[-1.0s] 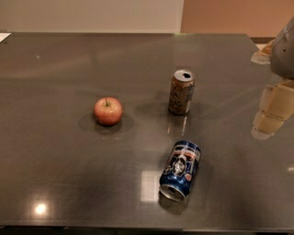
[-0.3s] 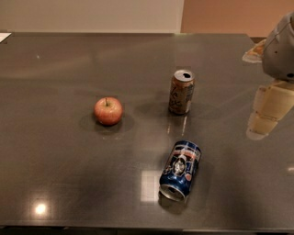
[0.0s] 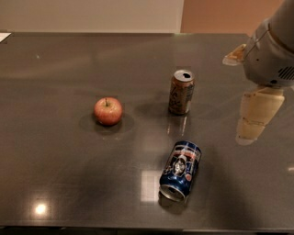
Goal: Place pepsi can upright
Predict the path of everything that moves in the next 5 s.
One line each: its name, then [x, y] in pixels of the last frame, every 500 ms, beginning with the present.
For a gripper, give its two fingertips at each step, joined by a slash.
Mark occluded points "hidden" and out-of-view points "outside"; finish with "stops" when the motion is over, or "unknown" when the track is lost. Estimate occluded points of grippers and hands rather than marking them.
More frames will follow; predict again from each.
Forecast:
blue Pepsi can: [180, 171] [180, 171] [180, 171] [180, 171] [180, 171] [180, 171] [179, 170] [177, 170] [177, 171] [177, 157] [176, 142]
robot gripper: [223, 62]/[242, 143] [196, 72]/[232, 157] [174, 88]/[225, 168] [155, 108]/[219, 177] [135, 128]/[214, 186] [133, 140]/[215, 187] [141, 150]/[208, 184] [154, 159]/[197, 179] [160, 162]/[195, 178] [162, 148]/[194, 168] [165, 131]/[192, 158]

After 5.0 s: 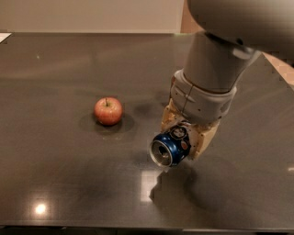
blue Pepsi can: [176, 142] [177, 136] [177, 133] [179, 134] [181, 135] [182, 138] [181, 142] [179, 141] [177, 140] [175, 142] [175, 142]
robot gripper: [165, 131]/[192, 158] [169, 120]/[189, 155] [173, 116]/[186, 154] [176, 119]/[184, 155] [179, 123]/[181, 157] [181, 128]/[182, 160] [179, 131]/[180, 162] [177, 130]/[176, 161] [175, 130]/[174, 159] [173, 132]/[172, 160] [173, 132]/[171, 160]

